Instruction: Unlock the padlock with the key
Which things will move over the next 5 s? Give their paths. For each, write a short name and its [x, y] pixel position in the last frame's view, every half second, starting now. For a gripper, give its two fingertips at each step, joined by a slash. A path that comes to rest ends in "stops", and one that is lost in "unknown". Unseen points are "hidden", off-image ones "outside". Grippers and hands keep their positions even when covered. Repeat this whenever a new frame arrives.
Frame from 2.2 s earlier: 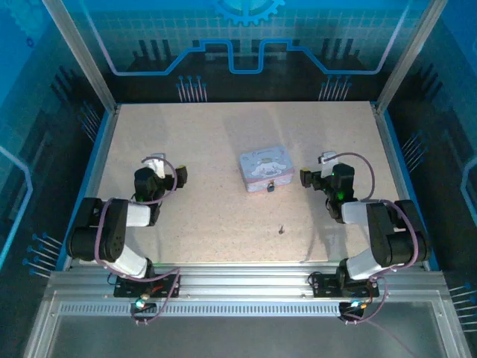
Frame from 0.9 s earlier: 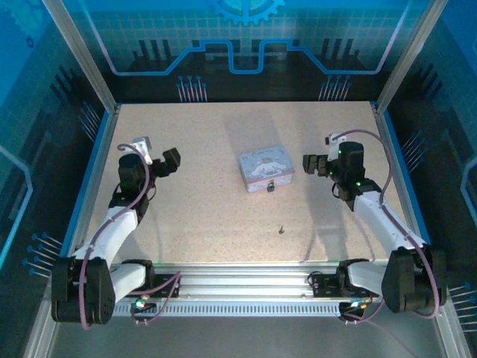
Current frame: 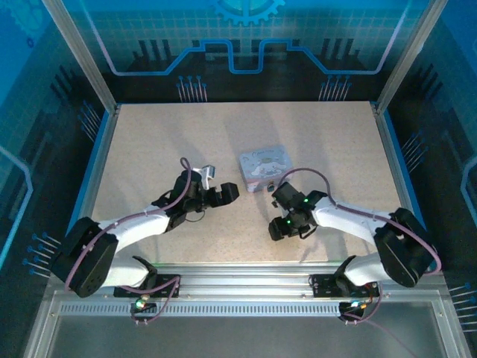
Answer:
robot's left gripper: [221, 195]/[238, 191] [225, 192]/[242, 188] [225, 192]/[242, 188] [225, 191]/[242, 187] [222, 188]/[240, 185] [219, 185]/[236, 181] [251, 178]/[261, 178] [266, 188]/[272, 189] [267, 189]/[270, 190] [270, 189]/[270, 189] [265, 184]/[265, 184]
robot's right gripper: [275, 235]/[290, 231] [278, 236]/[288, 232] [278, 233]/[286, 230] [280, 234]/[284, 232] [283, 231]/[284, 231] [282, 210]/[283, 210] [270, 194]/[271, 193] [268, 195]/[268, 194] [267, 196]/[268, 196] [268, 197]/[268, 197] [271, 197]/[277, 190]

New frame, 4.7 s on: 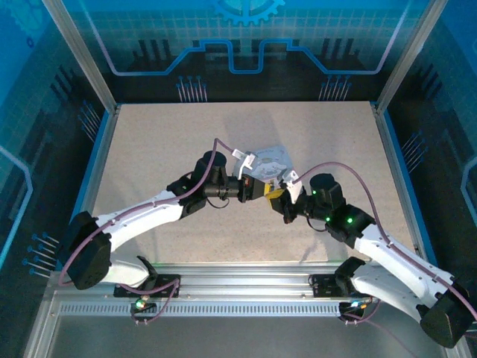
small metal key: [268, 194] [262, 190] [261, 182] [261, 181] [262, 180] [262, 180] [262, 180] [261, 180] [261, 180] [261, 180] [278, 182]
robot's left gripper: [270, 188]/[270, 188] [264, 181]/[264, 181] [262, 173]/[262, 173] [262, 170]/[262, 170] [262, 170]/[262, 170] [262, 169]/[262, 169] [262, 169]/[262, 169] [262, 170]/[262, 170] [262, 170]/[262, 170] [261, 170]/[261, 170] [243, 167]/[255, 168]
robot's right gripper: [268, 197]/[268, 197] [272, 195]/[279, 185] [264, 184]/[268, 176] [265, 187]/[268, 182] [264, 186]/[266, 182] [263, 184]/[265, 181] [263, 182]/[264, 180] [262, 182]/[263, 181] [262, 182]/[263, 181] [262, 182]/[262, 182] [274, 185]/[274, 185]

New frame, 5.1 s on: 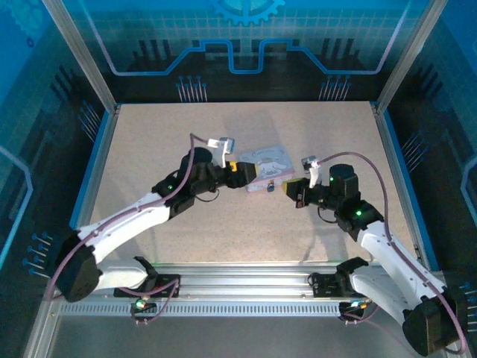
small metal key: [282, 183] [301, 188] [320, 194] [317, 195] [309, 194] [274, 183] [265, 179] stops
light blue cartoon tin box: [266, 169] [266, 169] [266, 169] [259, 175] [260, 180] stops
small blue padlock: [271, 187] [271, 187] [271, 187] [255, 195] [255, 201] hidden hidden [252, 199] [252, 198] hidden hidden
robot's left gripper: [244, 166]/[257, 168] [279, 163]/[295, 168] [288, 168]/[304, 174] [279, 181]/[295, 189] [274, 186]/[291, 193] [236, 190]/[255, 194] [237, 199]/[254, 202] [243, 204]/[258, 207] [246, 202]/[258, 204] [248, 201]/[258, 203] [255, 203]/[263, 205]
robot's right gripper: [284, 184]/[284, 184] [318, 196]/[318, 196] [320, 199]/[320, 199] [318, 200]/[318, 200] [310, 198]/[310, 198] [274, 187]/[274, 187] [266, 182]/[266, 182] stops

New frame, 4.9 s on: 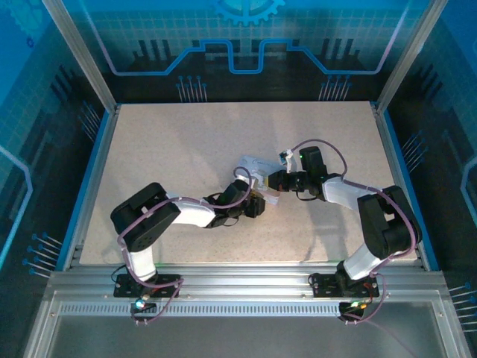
small metal key: [265, 179] [265, 179] [266, 178] [268, 178] [277, 203] [274, 210] [269, 204] [268, 202] stops
robot's right gripper: [266, 182]/[266, 182] [266, 182]/[266, 182] [265, 182]/[265, 182] [270, 180]/[270, 180] [279, 204]/[279, 204] [277, 216]/[277, 216] [272, 209]/[272, 208] [272, 207]/[272, 207] stops

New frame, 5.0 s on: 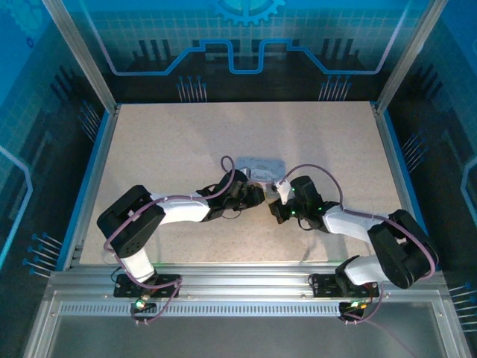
small metal key: [266, 201] [266, 200] [266, 198] [265, 197] [265, 197] [264, 195] stops
robot's right gripper: [270, 206]/[270, 206] [269, 204]/[269, 204] [269, 203]/[269, 203] [269, 201]/[269, 201] [268, 201]/[268, 201] [268, 200]/[268, 200] [266, 198]/[266, 198] [267, 198]/[267, 198] [267, 197]/[267, 197] [263, 195]/[263, 195] [267, 198]/[267, 198]

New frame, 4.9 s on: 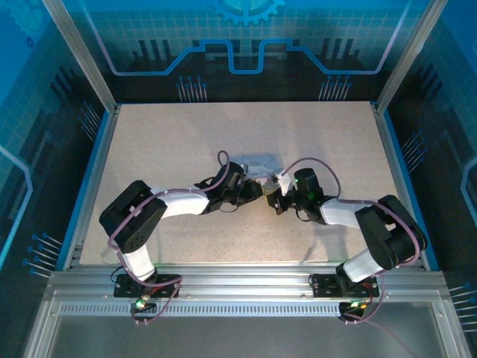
light blue cartoon tin box: [255, 174] [254, 173] [255, 172] [255, 172] [258, 173] [263, 173] [266, 172] stops
robot's left gripper: [259, 194]/[262, 193] [258, 200]/[266, 196] [246, 204]/[256, 197] [250, 203]/[257, 197] [255, 200]/[261, 194] [258, 200]/[262, 194] [262, 198]/[265, 194] stops
robot's right gripper: [266, 196]/[266, 196] [267, 200]/[267, 199] [266, 201]/[266, 201] [264, 203]/[264, 203] [264, 205]/[264, 205] [264, 205]/[264, 205] [264, 204]/[264, 204] [265, 203]/[271, 204] [273, 192]/[287, 190] [274, 200]/[286, 181] [275, 218]/[281, 198]

